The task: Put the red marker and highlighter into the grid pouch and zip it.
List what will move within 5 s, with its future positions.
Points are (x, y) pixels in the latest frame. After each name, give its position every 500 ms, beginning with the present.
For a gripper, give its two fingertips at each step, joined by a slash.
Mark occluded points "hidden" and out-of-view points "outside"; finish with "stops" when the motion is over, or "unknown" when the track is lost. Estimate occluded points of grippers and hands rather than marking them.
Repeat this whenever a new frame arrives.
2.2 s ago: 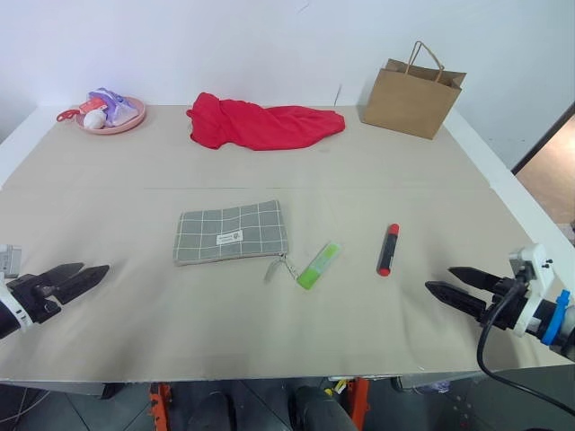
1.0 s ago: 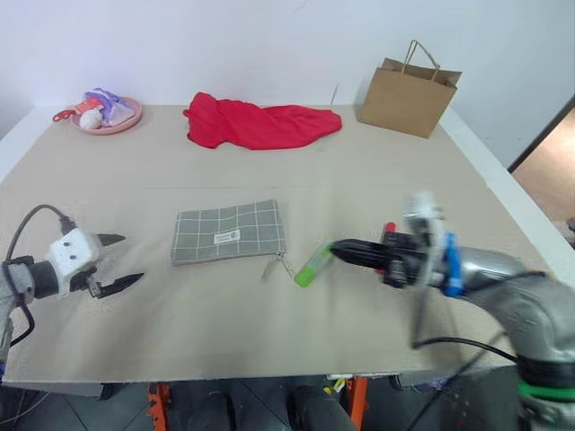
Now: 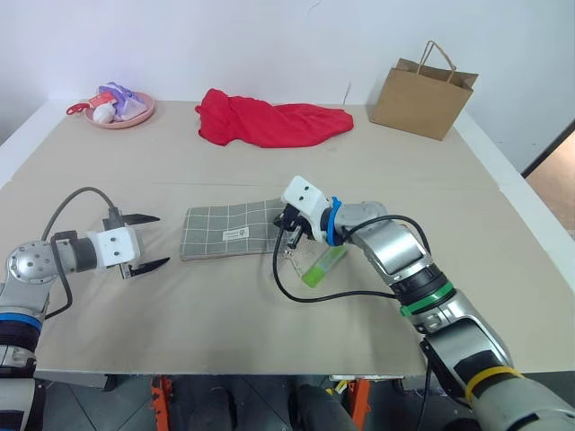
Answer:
gray grid zipper pouch: (237, 230) (239, 230) (241, 229) (242, 229) (243, 230) (244, 231) (241, 217) (238, 204) stops
left gripper: (161, 219)/(171, 258) (174, 217)/(182, 257) (196, 210)/(199, 251) (209, 221)/(209, 248) (214, 241)/(211, 249) (215, 242)/(213, 250) (212, 230)/(216, 237) (210, 217)/(218, 224) (213, 220)/(221, 226) (215, 223)/(223, 229) (217, 224)/(225, 230)
right gripper: (274, 223)/(278, 219) (279, 241)/(281, 237) (280, 241)/(283, 237) (281, 241)/(283, 237) (281, 244)/(285, 236) (269, 247)/(287, 220) (274, 227)/(298, 209) (280, 207)/(308, 198) (280, 210)/(301, 202) (280, 212)/(292, 204) (268, 215)/(274, 210)

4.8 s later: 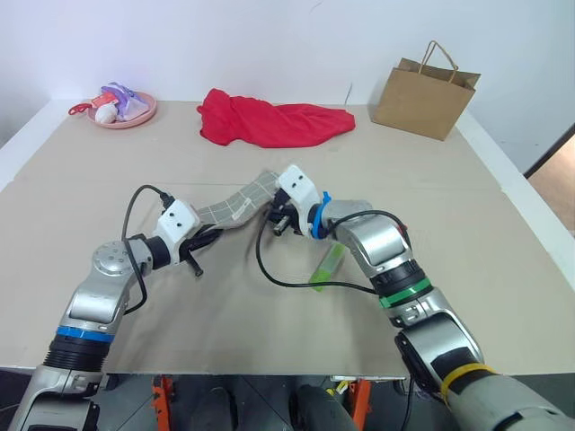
gray grid zipper pouch: (240, 206) (244, 206) (247, 207) (249, 207) (251, 207) (261, 207) (277, 214) stops
red and black marker: (396, 251) (397, 251) (397, 251) (399, 251) (401, 251) (400, 252) (402, 253) (401, 254) (384, 233) (358, 205) (356, 207)
left gripper: (216, 224)/(224, 229) (220, 225)/(228, 231) (223, 226)/(231, 233) (224, 228)/(232, 234) (226, 230)/(234, 235) (231, 224)/(242, 231) (243, 230)/(254, 236) stops
right gripper: (267, 214)/(273, 208) (269, 216)/(274, 211) (264, 224)/(268, 219) (252, 237)/(256, 225) (250, 252)/(263, 226) (372, 208)/(406, 190) (402, 234)/(434, 239) (384, 253)/(414, 252) (376, 236)/(388, 229) (356, 212)/(359, 198) (355, 215)/(358, 200)

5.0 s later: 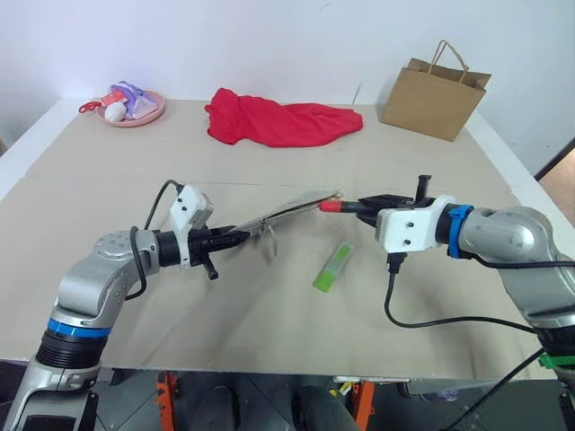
gray grid zipper pouch: (277, 214) (277, 215) (278, 215) (278, 216) (278, 216) (277, 220) (270, 225) (277, 219) stops
red and black marker: (356, 207) (349, 198) (358, 209) (351, 205) (349, 207) (313, 212) (293, 224) (300, 214) (306, 216) (301, 215) (297, 215)
right gripper: (355, 215)/(358, 200) (349, 207)/(350, 191) (358, 216)/(360, 202) (351, 212)/(353, 198) (349, 214)/(349, 199) (310, 218)/(310, 207) (277, 234)/(279, 224) (287, 253)/(284, 211) (316, 247)/(319, 197) (347, 284)/(349, 244) (343, 282)/(341, 252)

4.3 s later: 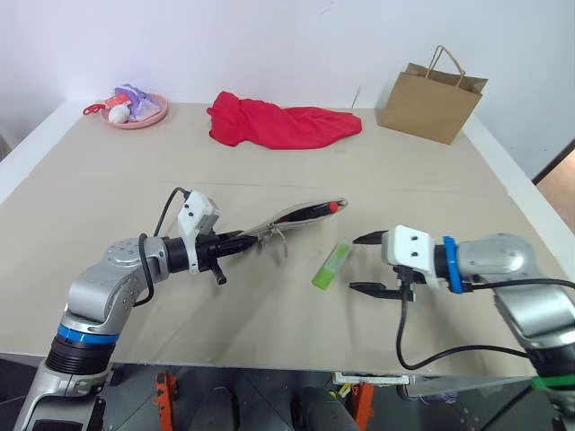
gray grid zipper pouch: (282, 221) (279, 221) (276, 222) (275, 224) (281, 225) (288, 225) (290, 225) (286, 223) (284, 224) (275, 223) (262, 222)
green highlighter: (332, 265) (331, 267) (330, 270) (331, 272) (340, 255) (350, 243) (344, 239) (349, 229) (335, 225) hidden hidden
left gripper: (247, 231)/(259, 238) (244, 232)/(256, 239) (241, 233)/(252, 241) (239, 235)/(251, 242) (244, 236)/(256, 243) (251, 238)/(262, 245) (252, 237)/(263, 244) (252, 238)/(263, 246) (255, 240)/(266, 248) stops
right gripper: (349, 285)/(352, 242) (344, 283)/(344, 249) (340, 281)/(336, 256) (338, 279)/(330, 262) (344, 266)/(342, 247) (351, 257)/(355, 236) (347, 251)/(349, 232) (352, 241)/(355, 224) (339, 235)/(340, 218) (302, 232)/(302, 215) (274, 227)/(273, 212)

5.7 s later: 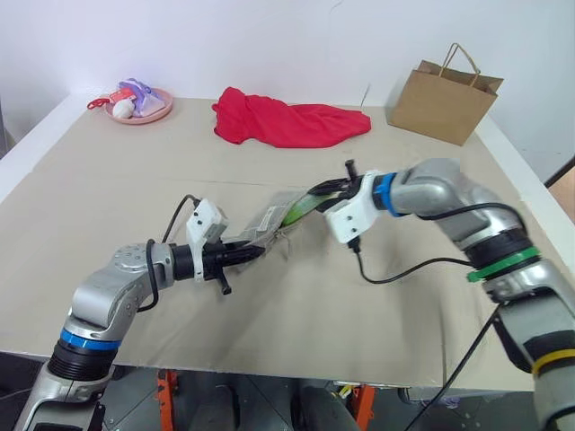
gray grid zipper pouch: (279, 218) (284, 221) (281, 219) (277, 216) (285, 225) (285, 227) (286, 229) (288, 231) (291, 233) (293, 240) (299, 247)
green highlighter: (309, 207) (311, 211) (300, 213) (289, 214) (299, 225) (300, 227) (301, 229) hidden hidden hidden hidden
left gripper: (254, 242)/(266, 249) (254, 244)/(267, 252) (255, 244)/(267, 252) (255, 244)/(267, 252) (255, 244)/(268, 252) (256, 245)/(268, 253) (257, 245)/(269, 253) (258, 246)/(270, 254) (258, 247)/(271, 255) (258, 243)/(269, 256) (263, 230)/(273, 256)
right gripper: (315, 208)/(307, 191) (317, 216)/(309, 199) (307, 218)/(299, 189) (297, 219)/(289, 179) (302, 208)/(305, 162) (286, 231)/(289, 205) (270, 254)/(273, 248) (304, 244)/(308, 239) (340, 238)/(344, 232) (355, 258)/(367, 240) (384, 264)/(398, 244)

